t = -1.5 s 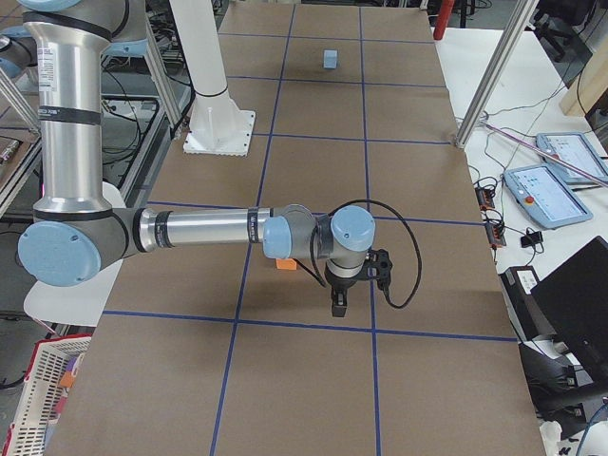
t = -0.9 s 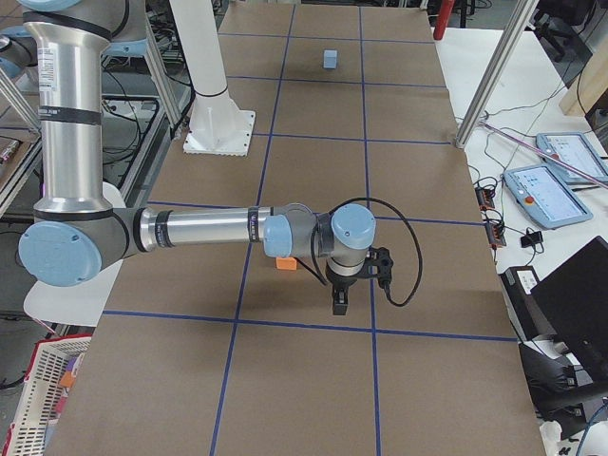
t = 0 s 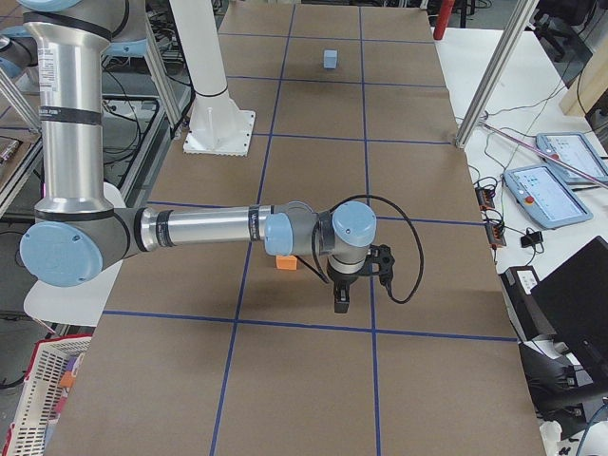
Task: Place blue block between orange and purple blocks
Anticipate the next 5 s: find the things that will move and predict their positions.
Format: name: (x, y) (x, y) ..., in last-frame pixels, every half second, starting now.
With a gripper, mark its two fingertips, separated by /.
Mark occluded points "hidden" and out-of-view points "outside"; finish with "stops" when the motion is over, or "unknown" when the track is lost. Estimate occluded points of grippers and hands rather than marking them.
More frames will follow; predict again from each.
light blue block: (330, 59) (330, 59) (330, 59) (330, 59) (330, 59) (330, 59) (330, 58) (336, 57) (345, 62) (350, 87) (349, 110)
robot's left gripper: (355, 0)/(351, 8) (350, 14)/(348, 21) (341, 34)/(340, 42) (335, 45)/(335, 54) (332, 50)/(332, 59) (330, 54)/(330, 63) (332, 56)/(331, 63) (335, 54)/(335, 60) (347, 58)/(347, 64) (349, 82)/(350, 89) (349, 109)/(350, 116)

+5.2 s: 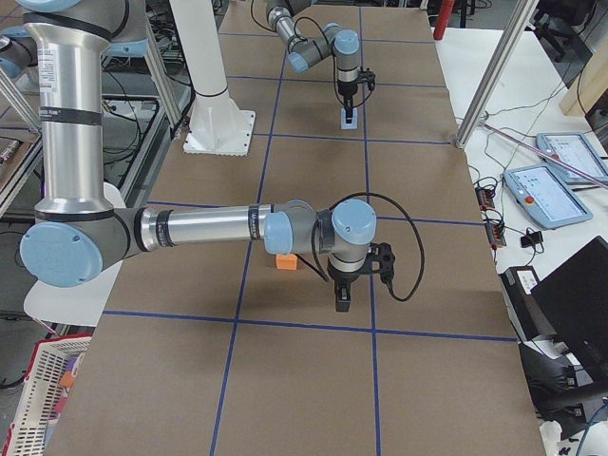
light blue block: (349, 119) (345, 124) (342, 129) (341, 133) hidden hidden (341, 133) stops
robot's left gripper: (349, 114)/(349, 122) (344, 121)/(344, 129) (342, 125)/(342, 134) (351, 116)/(351, 129) (375, 92)/(373, 103) (379, 56)/(378, 66) (375, 27)/(373, 36) (372, 18)/(369, 27) stops
robot's right gripper: (339, 273)/(340, 305) (340, 270)/(341, 303) (342, 265)/(344, 298) (355, 251)/(360, 282) (369, 211)/(376, 240) (373, 143)/(374, 167) (355, 110)/(354, 128) (345, 107)/(343, 122) (344, 118)/(342, 132) (343, 124)/(341, 137) (343, 128)/(341, 141)

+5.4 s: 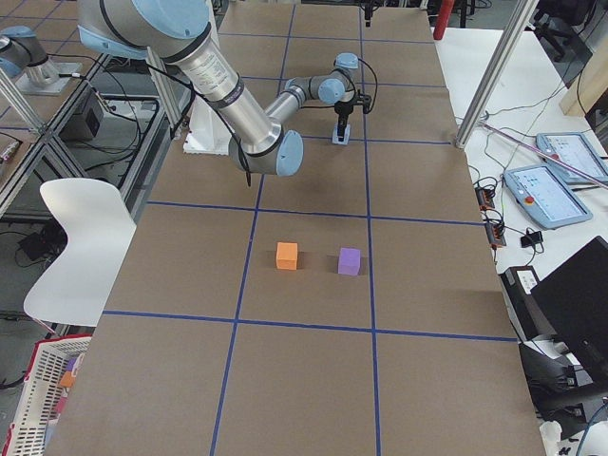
light blue block: (341, 133) (343, 127) (345, 125) (345, 155) (341, 192) (335, 223) (329, 241) (326, 248) (321, 251) stops
robot's right gripper: (343, 130)/(341, 141) (343, 126)/(341, 135) (347, 121)/(346, 130) (349, 147)/(350, 157) (347, 184)/(349, 196) (335, 218)/(336, 231) (333, 236)/(333, 250) (328, 241)/(329, 254) (322, 246)/(323, 259) stops

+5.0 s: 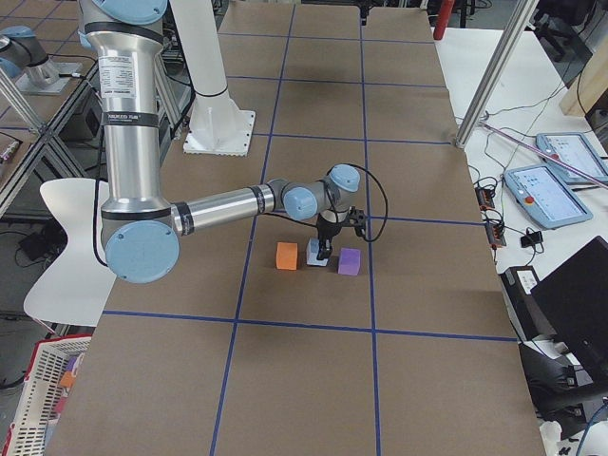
robot's left gripper: (367, 16)/(364, 25) (367, 16)/(364, 25) (367, 16)/(364, 25) (367, 15)/(364, 24) (365, 3)/(364, 12) (363, 2)/(364, 10) outside/(359, 4) outside outside stops
robot's right gripper: (319, 246)/(320, 259) (319, 249)/(320, 261) (324, 234)/(325, 256) (340, 224)/(341, 247) (354, 224)/(353, 250) (353, 235)/(350, 261) (349, 252)/(346, 283) (334, 279)/(330, 312) (319, 287)/(315, 321) (323, 281)/(320, 315) (321, 287)/(318, 320)

